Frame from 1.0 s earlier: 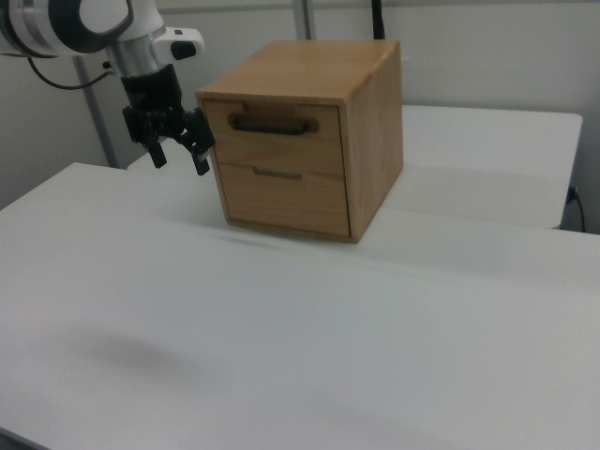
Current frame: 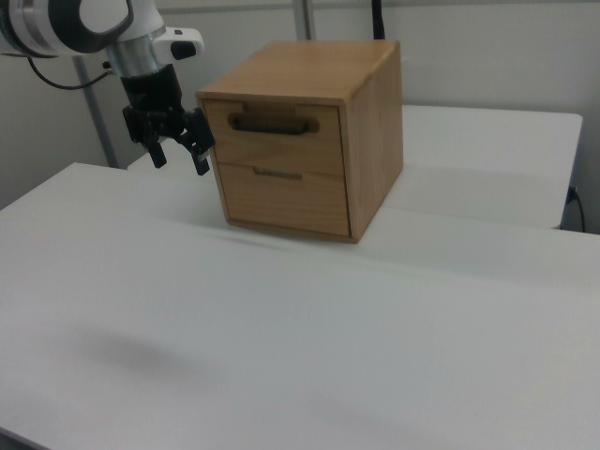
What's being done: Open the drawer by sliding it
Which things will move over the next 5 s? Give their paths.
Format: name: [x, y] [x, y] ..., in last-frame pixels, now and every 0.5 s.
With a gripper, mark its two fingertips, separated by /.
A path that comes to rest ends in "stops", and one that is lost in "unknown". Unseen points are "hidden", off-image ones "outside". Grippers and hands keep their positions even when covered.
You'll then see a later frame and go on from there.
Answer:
gripper: [204, 173]/[165, 167] [204, 173]/[165, 167] [204, 173]/[164, 166] [203, 173]/[164, 166] [202, 174]/[166, 165] [189, 177]/[162, 162] [199, 163]/[199, 130] [237, 142]/[242, 114] [266, 135]/[271, 111] [266, 145]/[271, 122] [268, 144]/[272, 123]

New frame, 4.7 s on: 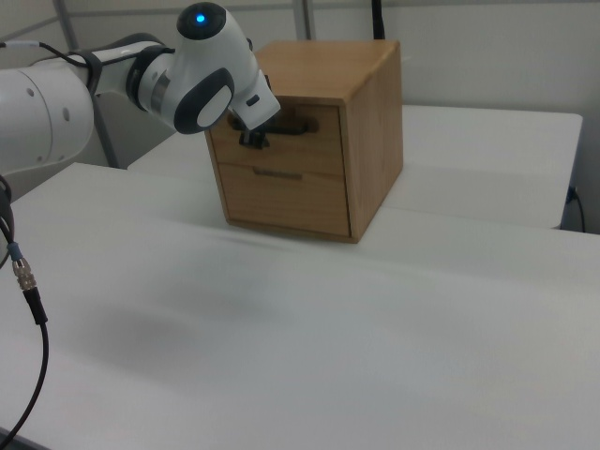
wooden drawer with black handle: [275, 136] [275, 136] [270, 141] [265, 147] [254, 156] [242, 167] [229, 177] stops
gripper: [265, 145]/[270, 122] [271, 136]/[273, 129] [272, 135]/[273, 129] [257, 148]/[258, 142] [237, 165]/[239, 159] [208, 183]/[209, 178] [190, 196]/[192, 192] [170, 187]/[175, 169] [162, 163]/[150, 136] [189, 166]/[153, 154] [216, 179]/[175, 174]

